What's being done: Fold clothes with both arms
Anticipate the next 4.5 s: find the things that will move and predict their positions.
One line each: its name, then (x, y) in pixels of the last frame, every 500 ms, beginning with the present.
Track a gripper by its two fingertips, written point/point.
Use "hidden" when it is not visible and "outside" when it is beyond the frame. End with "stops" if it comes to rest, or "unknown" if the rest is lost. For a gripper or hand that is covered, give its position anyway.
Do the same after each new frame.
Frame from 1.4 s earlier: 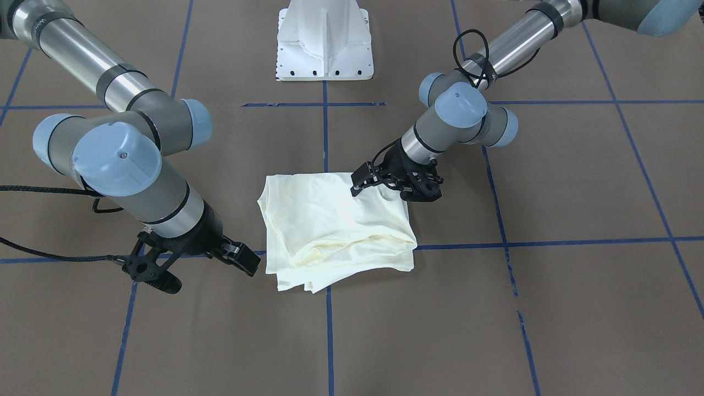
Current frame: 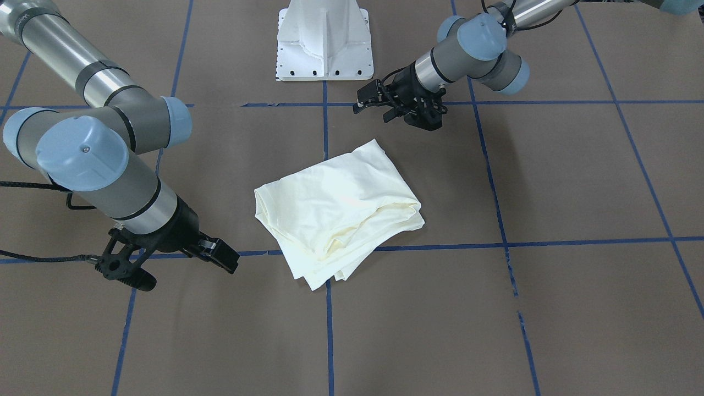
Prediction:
robot's left gripper: (382, 121)/(354, 113) (435, 142)/(406, 132) (560, 179)/(520, 169) outside/(652, 186) outside outside outside outside stops
robot's right gripper: (233, 268)/(195, 253) (172, 256)/(128, 249) (74, 238)/(20, 239) outside outside outside outside outside stops

